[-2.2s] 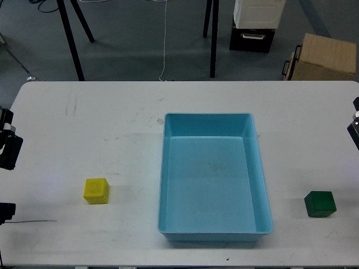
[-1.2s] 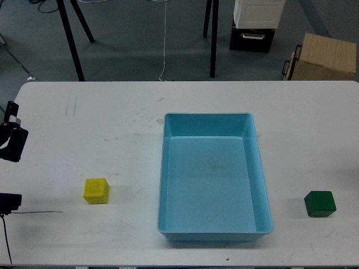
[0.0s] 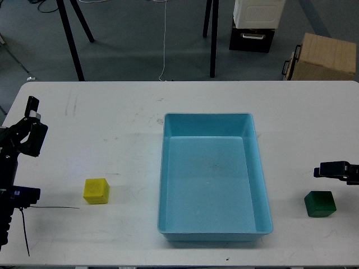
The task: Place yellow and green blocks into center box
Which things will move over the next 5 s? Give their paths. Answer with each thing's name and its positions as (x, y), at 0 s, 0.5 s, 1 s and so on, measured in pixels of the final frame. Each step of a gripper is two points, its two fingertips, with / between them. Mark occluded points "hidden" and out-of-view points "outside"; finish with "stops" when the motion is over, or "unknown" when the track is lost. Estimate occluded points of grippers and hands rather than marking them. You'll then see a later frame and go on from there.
green block: (320, 204) (319, 199) (317, 193) (315, 187) (259, 158) (211, 161) (187, 172) stops
left gripper: (0, 93)/(34, 98) (0, 96)/(38, 101) (0, 99)/(40, 103) (0, 102)/(41, 105) (0, 101)/(42, 104) (1, 100)/(44, 103) (2, 97)/(46, 100) (11, 93)/(55, 97) (8, 91)/(53, 95) (5, 84)/(50, 87) (2, 61)/(40, 66)
right gripper: (315, 173)/(322, 169) (311, 181)/(315, 176) (308, 185)/(309, 179) (305, 189)/(302, 182) (250, 161)/(246, 155) (227, 129)/(218, 114) (250, 72)/(234, 38) outside outside outside outside

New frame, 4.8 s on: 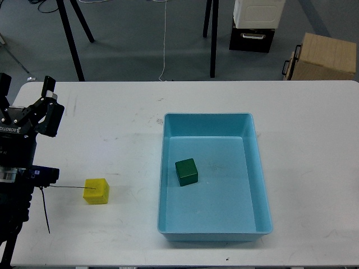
yellow block: (96, 191) (96, 191) (96, 191) (96, 191) (96, 191) (96, 191) (96, 191) (96, 191) (96, 191) (94, 189) (96, 169)
left gripper: (5, 75)/(50, 78) (1, 33)/(45, 52) (49, 34)/(104, 55) (142, 117)/(167, 95) (131, 161)/(141, 154) (124, 172)/(130, 168) (119, 176)/(124, 172) (114, 180)/(119, 175) (107, 186)/(111, 180) (102, 192)/(107, 186) (104, 174)/(110, 168)

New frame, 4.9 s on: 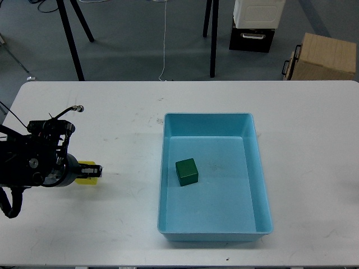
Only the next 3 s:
yellow block: (86, 173) (175, 136) (200, 166) (235, 192) stops
left gripper: (94, 177)/(100, 171) (185, 145)/(192, 140) (209, 175)/(216, 171) (244, 114)/(254, 110) (148, 88)/(163, 90) (52, 62)/(70, 71) (0, 99)/(26, 108)

